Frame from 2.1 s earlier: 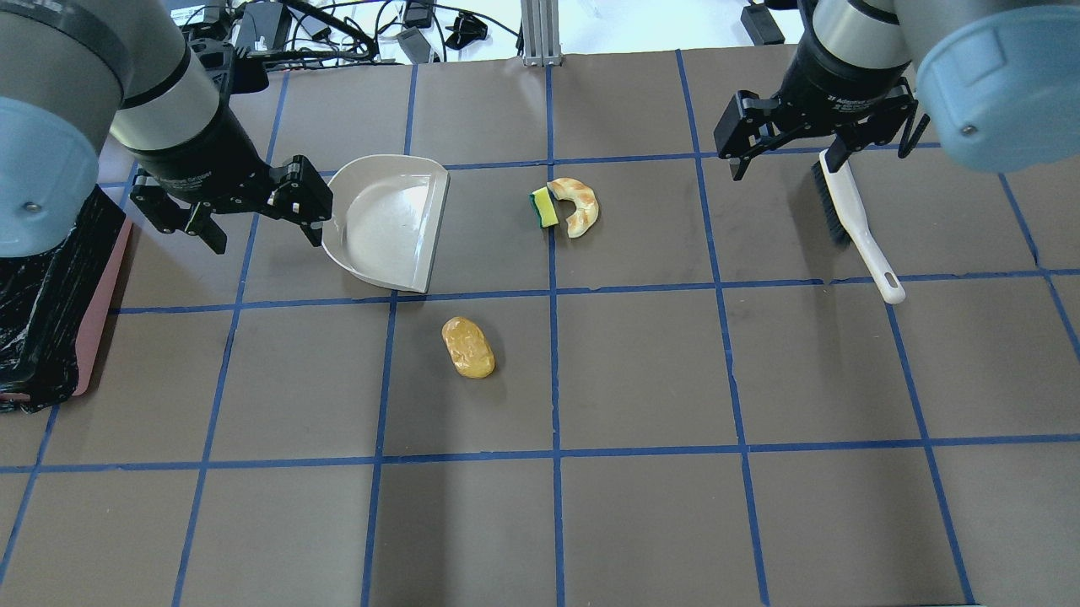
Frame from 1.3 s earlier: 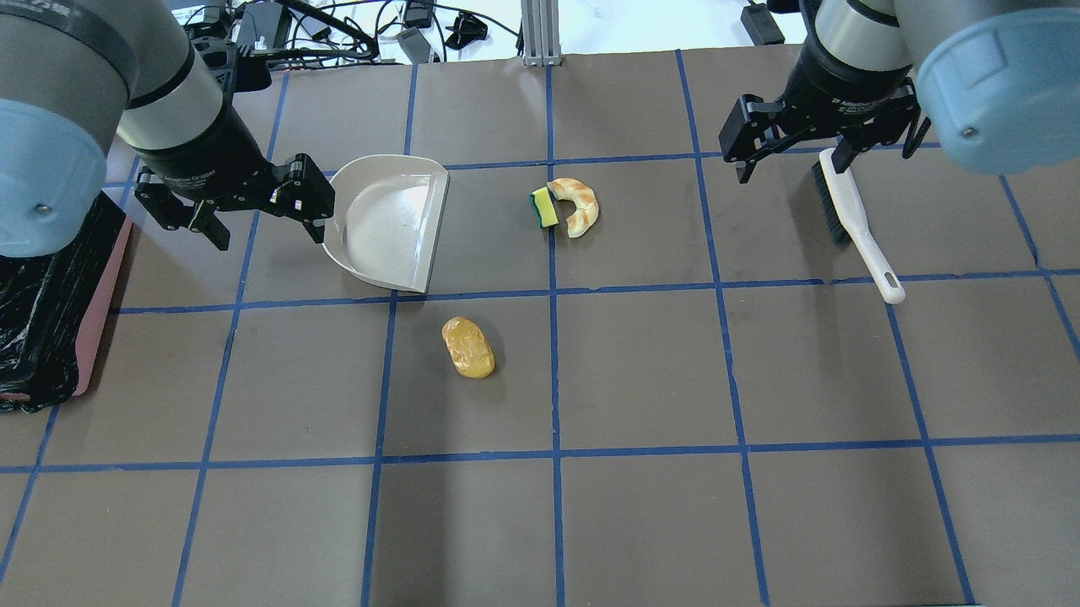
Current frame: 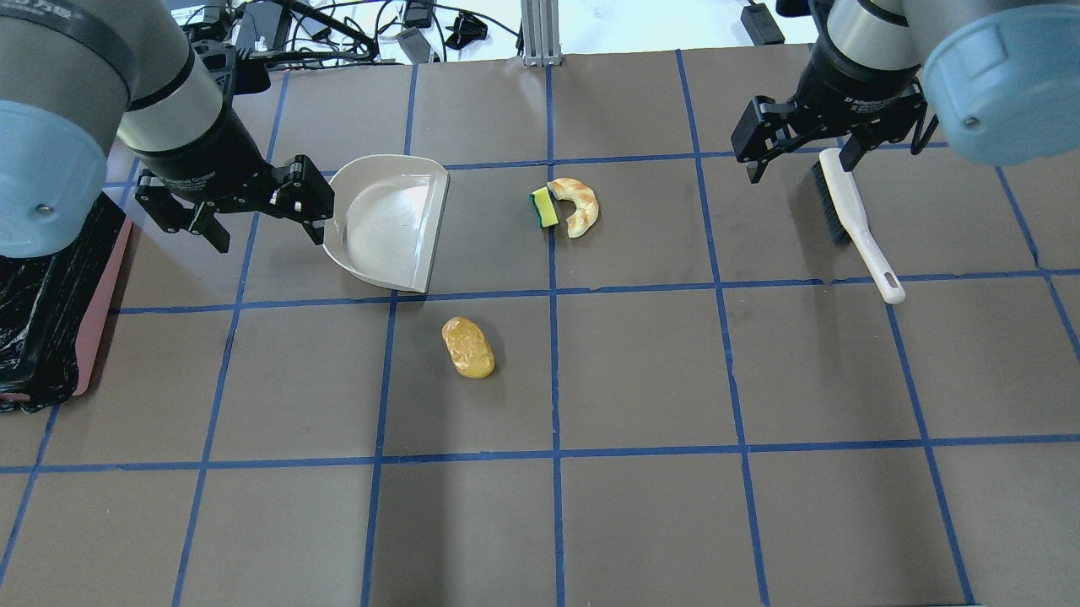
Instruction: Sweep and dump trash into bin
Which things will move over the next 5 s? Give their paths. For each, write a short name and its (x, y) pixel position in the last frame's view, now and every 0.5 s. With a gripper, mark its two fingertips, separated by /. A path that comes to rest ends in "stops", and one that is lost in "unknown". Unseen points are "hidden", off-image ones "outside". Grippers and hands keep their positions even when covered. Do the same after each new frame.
robot's left gripper: (233, 247)/(319, 239) (228, 240)/(313, 229) (219, 228)/(293, 194) (216, 228)/(271, 178) (234, 212)/(272, 160) (254, 193)/(275, 144) (264, 194)/(277, 150) (272, 205)/(281, 166) (281, 216)/(288, 182) (289, 217)/(293, 196) (288, 209)/(292, 193)
robot's right gripper: (755, 175)/(840, 165) (785, 172)/(868, 161) (827, 169)/(905, 156) (848, 174)/(919, 161) (854, 185)/(916, 169) (859, 241)/(917, 230) (861, 268)/(922, 259) (858, 278)/(916, 271) (856, 273)/(910, 268) (854, 275)/(907, 274) (858, 275)/(903, 274)

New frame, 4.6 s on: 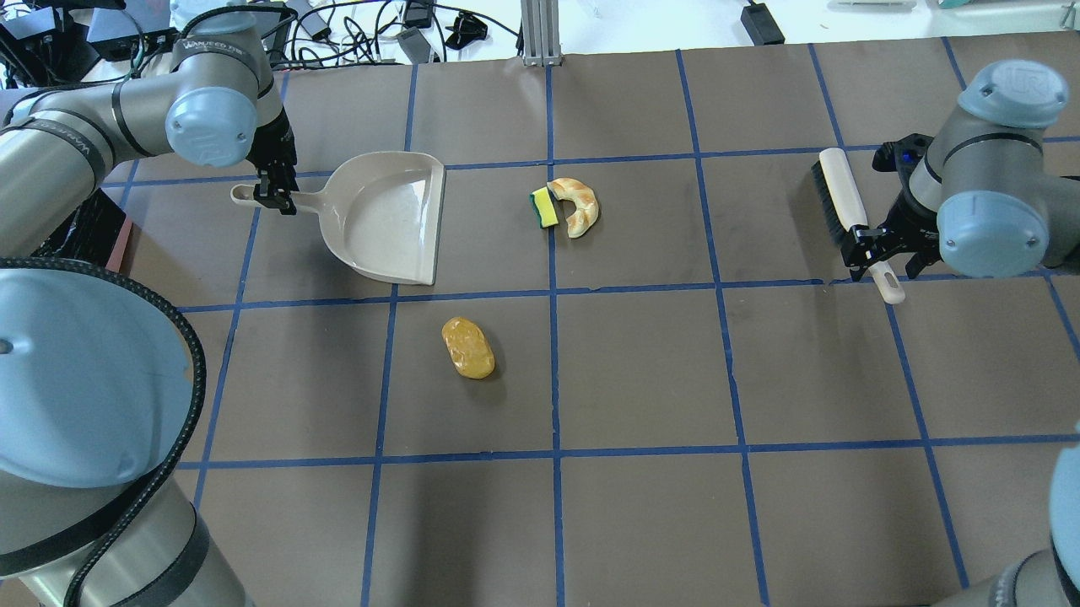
beige dustpan: (363, 214) (370, 197) (376, 179) (395, 170) (422, 169) (435, 178) (442, 188) (445, 192) (444, 192) (449, 191) (455, 191)
white hand brush with black bristles: (856, 219) (857, 219) (858, 219) (857, 215) (834, 200) (764, 188) (695, 198) (644, 219) (606, 237) (568, 241) (525, 239)
yellow-green sponge: (543, 207) (543, 207) (543, 207) (543, 207) (543, 207) (543, 207) (543, 207) (543, 207) (541, 207) (514, 202) (471, 198)
croissant: (575, 206) (575, 206) (575, 206) (575, 206) (575, 206) (575, 206) (575, 206) (575, 206) (568, 206) (538, 204) (495, 203)
robot's left gripper: (289, 215)/(293, 196) (287, 207)/(291, 191) (290, 183)/(292, 167) (328, 173)/(329, 157) (353, 174)/(353, 159) (366, 183)/(367, 168) (376, 189)/(377, 174) (377, 190)/(378, 176) (375, 190)/(376, 176) (380, 189)/(381, 175) (389, 190)/(390, 176)
robot's right gripper: (855, 275)/(907, 273) (859, 275)/(900, 274) (863, 276)/(892, 275) (868, 275)/(887, 274) (850, 256)/(869, 254) (772, 246)/(791, 243) (696, 253)/(715, 249) (650, 277)/(669, 275) (605, 296)/(624, 295) (568, 301)/(586, 301) (512, 295)/(530, 296)

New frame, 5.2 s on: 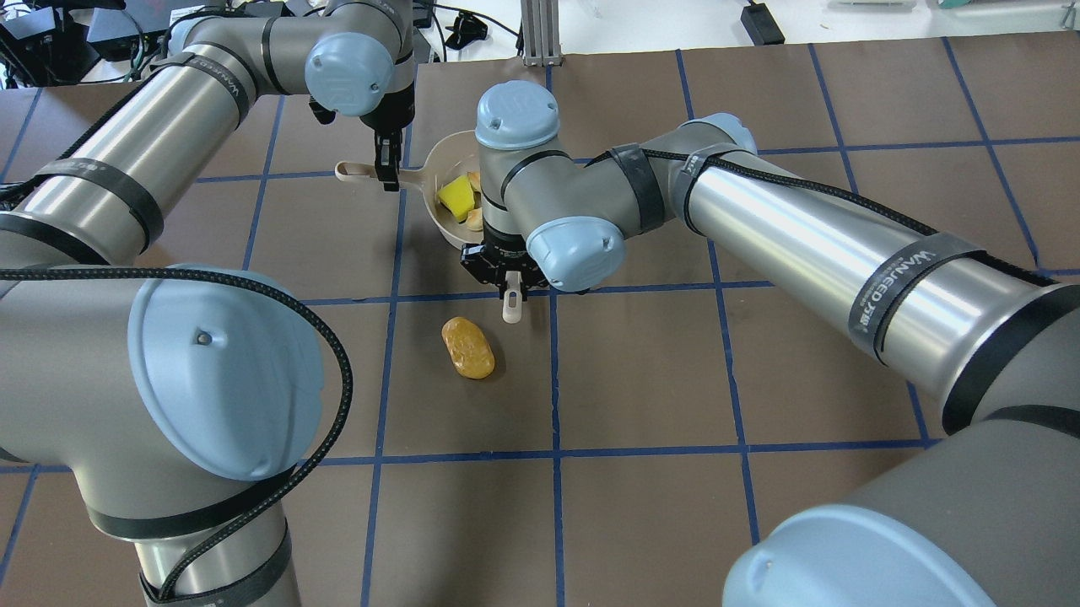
beige dustpan: (457, 191) (463, 184) (428, 192) (387, 202) (349, 230) (334, 276) (334, 304) (335, 324) (349, 322) (366, 324) (382, 321)
white hand brush with black bristles: (511, 238) (516, 233) (534, 245) (553, 258) (571, 287) (563, 341) (543, 377) (528, 391) (491, 389) (450, 381) (439, 377)
yellow-green sponge: (457, 197) (462, 194) (422, 198) (376, 203) (334, 227) (318, 273) (323, 303) (331, 325) (345, 325) (358, 330) hidden
croissant: (481, 202) (484, 201) (447, 205) (404, 210) (364, 234) (349, 279) (355, 309) (363, 330) (378, 327) hidden hidden
orange-brown bread roll: (467, 347) (467, 347) (467, 347) (467, 347) (467, 347) (467, 347) (467, 347) (467, 347) hidden (442, 302) (441, 288)
robot's left gripper: (391, 191)/(392, 176) (395, 184)/(398, 169) (376, 173)/(381, 158) (319, 182)/(325, 166) (248, 210)/(258, 193) (233, 265)/(243, 247) (247, 309)/(253, 291) (255, 326)/(259, 308) (272, 328)/(275, 309) (291, 334)/(293, 315) (304, 331)/(306, 312)
robot's right gripper: (505, 295)/(523, 296) (509, 292)/(528, 293) (542, 280)/(561, 280) (564, 298)/(583, 298) (570, 352)/(590, 352) (563, 401)/(584, 402) (533, 434)/(554, 436) (515, 442)/(535, 445) (469, 449)/(489, 454) (421, 439)/(441, 444) (409, 436)/(429, 440)

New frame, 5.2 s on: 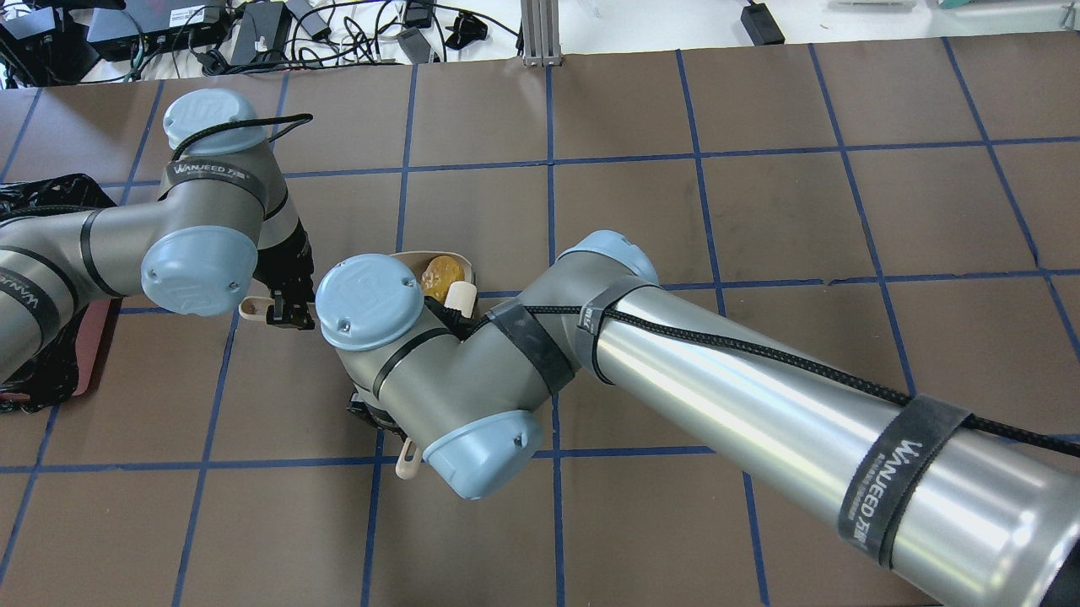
beige dustpan: (386, 320) (411, 311) (415, 296) (355, 286) (294, 276) (219, 273) (130, 275) (42, 278) (6, 263) hidden hidden
white hand brush with black bristles: (435, 376) (430, 370) (448, 365) (491, 321) (534, 277) (607, 239) (706, 207) (805, 175) (853, 175) (856, 206) (855, 209)
croissant: hidden hidden (426, 283) (363, 278) (300, 274) (219, 274) (121, 279) (24, 284) hidden hidden hidden
orange-brown bread roll: (440, 283) (448, 270) (447, 251) (386, 238) (324, 225) (241, 222) (140, 229) (40, 235) (1, 247) hidden hidden
robot's left gripper: (308, 328)/(311, 309) (334, 304)/(340, 284) (336, 289)/(343, 269) (300, 281)/(307, 261) (210, 256)/(219, 236) (103, 254)/(114, 233) outside outside outside outside outside
robot's right gripper: (411, 437)/(431, 441) (405, 431)/(426, 435) (435, 436)/(457, 437) (459, 434)/(483, 435) (506, 371)/(530, 373) (609, 285)/(632, 285) (758, 234)/(780, 231) (831, 225)/(853, 222) (866, 229)/(886, 227) (862, 262)/(881, 262) (864, 269)/(883, 267)

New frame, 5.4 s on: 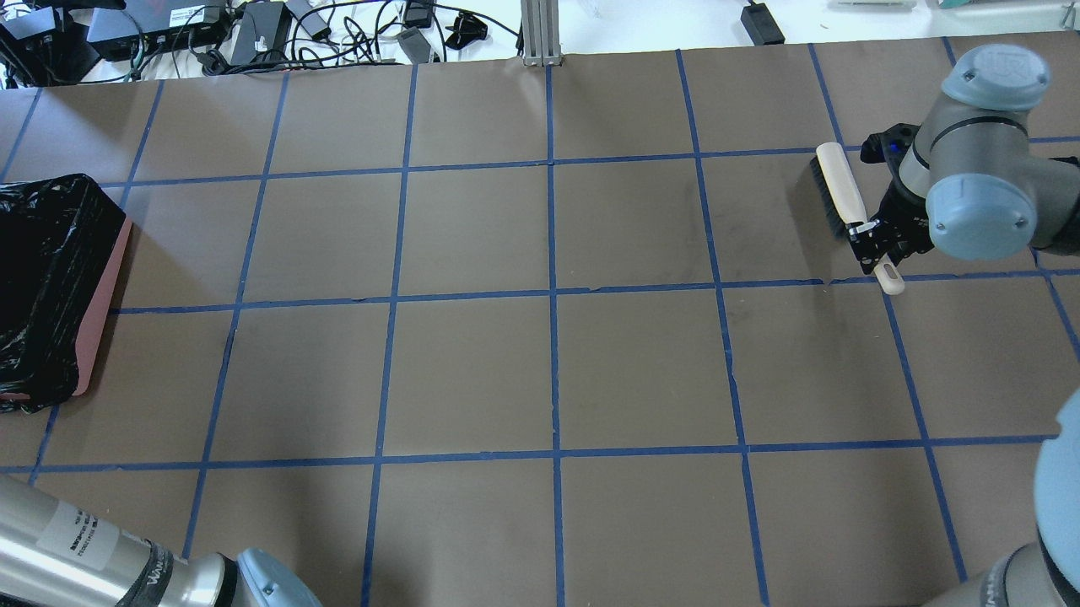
beige dustpan: hidden hidden hidden hidden hidden (121, 189) (200, 161) (282, 137) (327, 137) (346, 155) (353, 180)
orange-brown bread roll: hidden (18, 257) (49, 266) (49, 266) (49, 266) (49, 266) hidden hidden hidden hidden hidden
robot's left gripper: outside outside outside outside outside outside (100, 129)/(113, 111) (192, 125)/(198, 109) (252, 130)/(255, 115) (276, 162)/(281, 148) (281, 188)/(286, 173)
robot's right gripper: (866, 269)/(885, 267) (864, 263)/(890, 260) (862, 260)/(895, 256) (859, 248)/(911, 243) (869, 220)/(941, 213) (868, 167)/(948, 164) (798, 128)/(882, 119) (770, 134)/(857, 126) (760, 150)/(845, 144) (767, 164)/(853, 158) (764, 169)/(850, 164)

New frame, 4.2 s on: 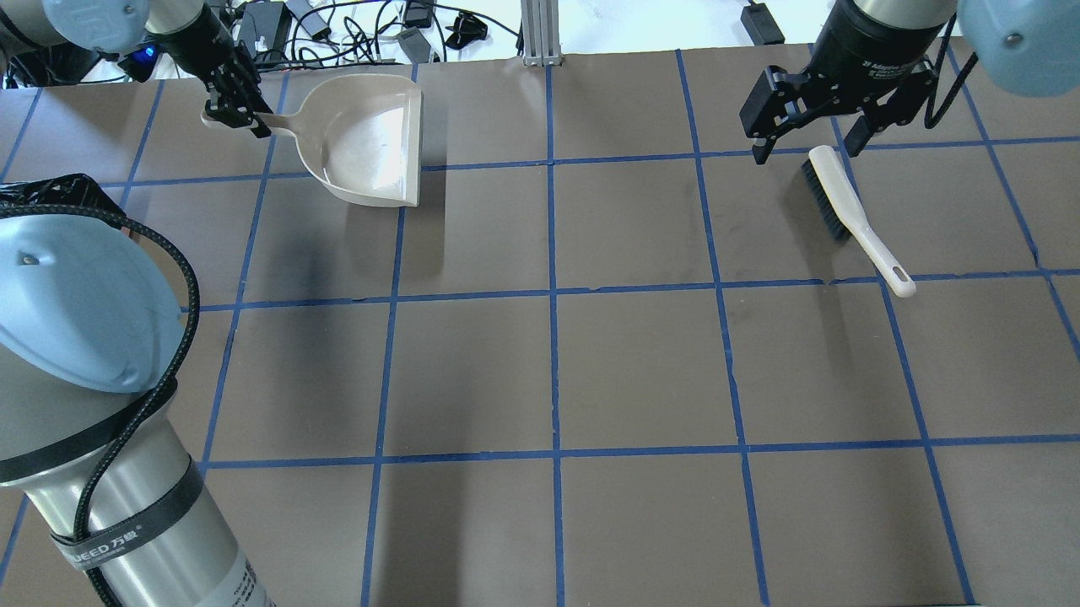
beige dustpan: (341, 138) (348, 164) (356, 189) (360, 206) stops
robot's left gripper: (265, 138)/(269, 123) (278, 174)/(283, 160) (281, 191)/(287, 177) (285, 198)/(290, 183) (287, 201)/(292, 186) (282, 213)/(291, 185) (267, 197)/(279, 155) (232, 150)/(248, 96) (206, 126)/(235, 69) (204, 118)/(253, 64) (222, 143)/(291, 103)
robot's right gripper: (760, 158)/(845, 152) (768, 167)/(854, 160) (763, 170)/(849, 164) (769, 163)/(858, 156) (781, 158)/(873, 149) (780, 175)/(870, 164) (777, 188)/(866, 175) (779, 186)/(867, 174) stops

